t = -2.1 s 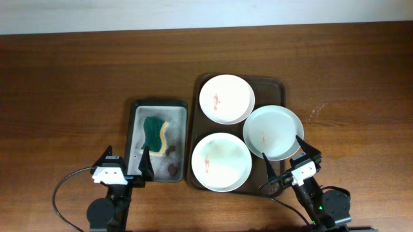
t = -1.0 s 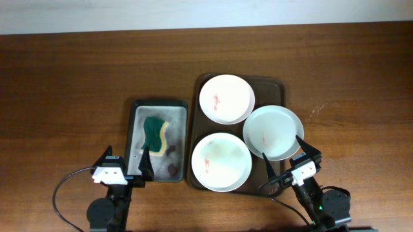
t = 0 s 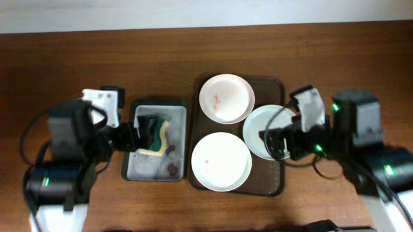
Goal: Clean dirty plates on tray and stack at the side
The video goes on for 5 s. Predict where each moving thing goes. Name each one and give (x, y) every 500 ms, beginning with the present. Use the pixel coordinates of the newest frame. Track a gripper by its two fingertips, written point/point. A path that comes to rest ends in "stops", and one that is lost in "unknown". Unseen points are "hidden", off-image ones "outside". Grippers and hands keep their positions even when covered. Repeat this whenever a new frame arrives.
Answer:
green and yellow sponge: (155, 135) (156, 138) (158, 138) (158, 133) (164, 123) (184, 132) (218, 152) (209, 152) (227, 149) (222, 155) (196, 152)
white plate: (221, 162) (221, 162) (221, 162) (221, 162) (221, 162) (222, 161) (222, 156) (221, 153) (225, 152) (226, 154) (232, 144)
pale blue plate: (273, 133) (273, 133) (273, 133) (273, 133) (273, 133) (274, 132) (276, 130) (278, 130) (284, 128) stops
pale pink plate: (226, 99) (226, 99) (226, 99) (226, 99) (226, 99) (226, 99) (226, 99) (229, 98) (236, 95) stops
robot's left gripper: (124, 117)/(158, 119) (149, 143)/(164, 141) (147, 132)/(165, 129) (156, 134)/(156, 134) (159, 104)/(159, 104) (188, 121)/(188, 121) (221, 146)/(221, 146) (196, 143)/(196, 143) (243, 141)/(243, 141) (206, 145)/(206, 145) (155, 129)/(157, 128)
robot's right gripper: (261, 134)/(290, 120) (243, 142)/(265, 132) (243, 144)/(264, 134) (253, 134)/(278, 126) (247, 169)/(259, 168) (250, 158)/(250, 159) (251, 157)/(251, 157) (248, 157)/(248, 157) (254, 156)/(254, 156) (249, 157)/(250, 157) (263, 145)/(263, 145)

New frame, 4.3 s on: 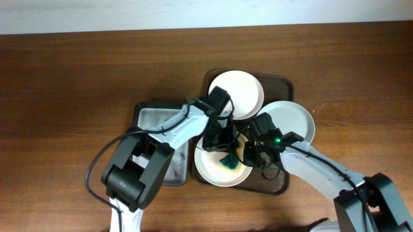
green and yellow sponge: (232, 156) (206, 153) (181, 151) (155, 148) stops
white plate: (223, 158) (230, 148) (236, 138) (243, 128) (239, 129) (237, 129) (236, 130) (267, 129) (320, 128) (352, 128) (352, 128)
robot's left gripper: (231, 150)/(231, 150) (185, 124)/(185, 124) (139, 138)/(162, 132) (140, 135)/(170, 128) stops
robot's right gripper: (251, 158)/(252, 158) (255, 157)/(255, 157) (275, 132)/(276, 132) (271, 125)/(271, 125) (256, 125)/(256, 125) (256, 125)/(256, 125) (260, 127)/(260, 127) (304, 111)/(304, 111) (382, 137)/(382, 138) (328, 111)/(344, 119) (304, 128)/(312, 129)

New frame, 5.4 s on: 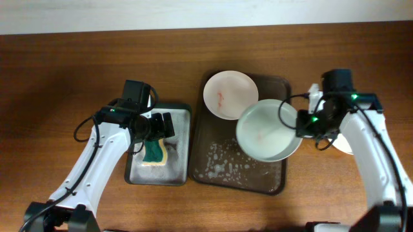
green and yellow sponge: (155, 148) (155, 148) (158, 153) (182, 123) (222, 144) (235, 150) (240, 148) (209, 139) (164, 153) (154, 155) (153, 153)
pale blue plate: (269, 130) (236, 151) (236, 151) (236, 151) (235, 150) (235, 149) (235, 148) (231, 147) (241, 146) (244, 135) (246, 123)
robot's left gripper: (141, 135)/(170, 128) (144, 139)/(173, 132) (158, 151)/(158, 151) (177, 116)/(177, 116) (231, 148)/(231, 148) (206, 149)/(206, 149) (247, 147)/(247, 147) (204, 143)/(204, 143) (157, 139)/(157, 138) (142, 131)/(174, 126) (142, 131)/(174, 126)
robot's right gripper: (299, 132)/(299, 132) (261, 153)/(272, 152) (260, 145)/(272, 143) (259, 148)/(270, 147) (260, 147)/(260, 147) (256, 147)/(256, 147) (264, 145)/(264, 145) (256, 147)/(256, 147) (266, 143)/(266, 143) (290, 130)/(290, 130) (272, 121)/(272, 121)

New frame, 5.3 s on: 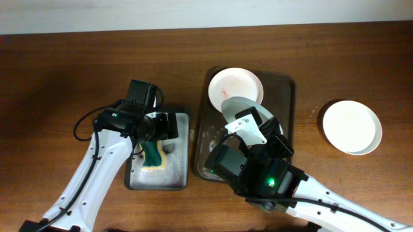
green and yellow sponge: (153, 153) (153, 153) (153, 153) (153, 153) (153, 153) (153, 153) (153, 153) (153, 153) (154, 155) (160, 146) (211, 118)
pale blue plate: (252, 122) (255, 119) (271, 119) (310, 123) (349, 126) (353, 127) stops
pale pink plate: (236, 92) (236, 92) (236, 92) (236, 92) (236, 92) (236, 92) (236, 104) (243, 133) (244, 136) stops
robot's left gripper: (142, 131)/(174, 126) (142, 131)/(174, 126) (142, 131)/(174, 127) (142, 131)/(174, 127) (142, 131)/(174, 127) (143, 131)/(174, 127) (143, 131)/(174, 127) (143, 131)/(174, 127) (144, 151)/(163, 147) (159, 145)/(160, 145) (210, 116)/(210, 116)
robot's right gripper: (275, 120)/(275, 120) (279, 119)/(279, 119) (283, 114)/(283, 114) (326, 115)/(326, 115) (366, 137)/(377, 154) (250, 91)/(266, 89) (262, 103)/(262, 103) (272, 140)/(272, 140) (273, 130)/(287, 130) (266, 129)/(281, 129) (268, 135)/(268, 136)

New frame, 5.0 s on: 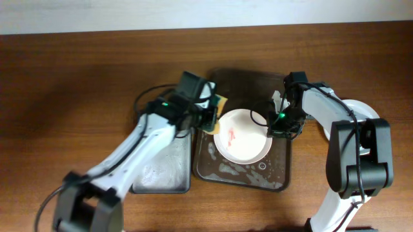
green and yellow sponge: (214, 116) (245, 136) (256, 140) (234, 131) (197, 121) (182, 134) (171, 145) stops
pale pink plate: (243, 137) (243, 135) (245, 132) (242, 131) (239, 130) (242, 122) (245, 115) (246, 110) (268, 104) (356, 111) (354, 127)
robot's left gripper: (213, 117)/(213, 117) (235, 141)/(235, 141) (241, 126)/(242, 126) (230, 135)/(230, 135) (181, 117)/(181, 117) (156, 131)/(186, 128) (143, 125)/(177, 121) stops
robot's right gripper: (268, 135)/(268, 135) (266, 138)/(266, 138) (270, 137)/(270, 137) (265, 136)/(265, 136) (265, 135)/(265, 135) (299, 116)/(299, 116) (272, 118)/(272, 118) (275, 115)/(275, 115) (298, 106)/(298, 106) (374, 134)/(375, 134) (320, 98)/(344, 102)

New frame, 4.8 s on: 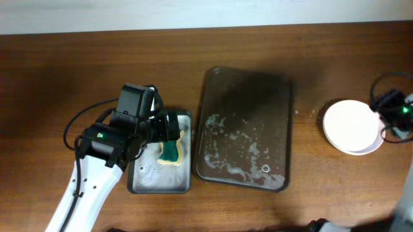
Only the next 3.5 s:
robot's left gripper: (143, 125)/(177, 122) (143, 125)/(177, 122) (143, 125)/(177, 122) (143, 125)/(177, 122) (140, 127)/(175, 123) (100, 137)/(137, 137) (107, 146)/(141, 146) (108, 147)/(142, 146)
robot's right gripper: (369, 102)/(382, 117) (290, 159)/(325, 147) (284, 159)/(318, 144) (276, 147)/(309, 135) stops

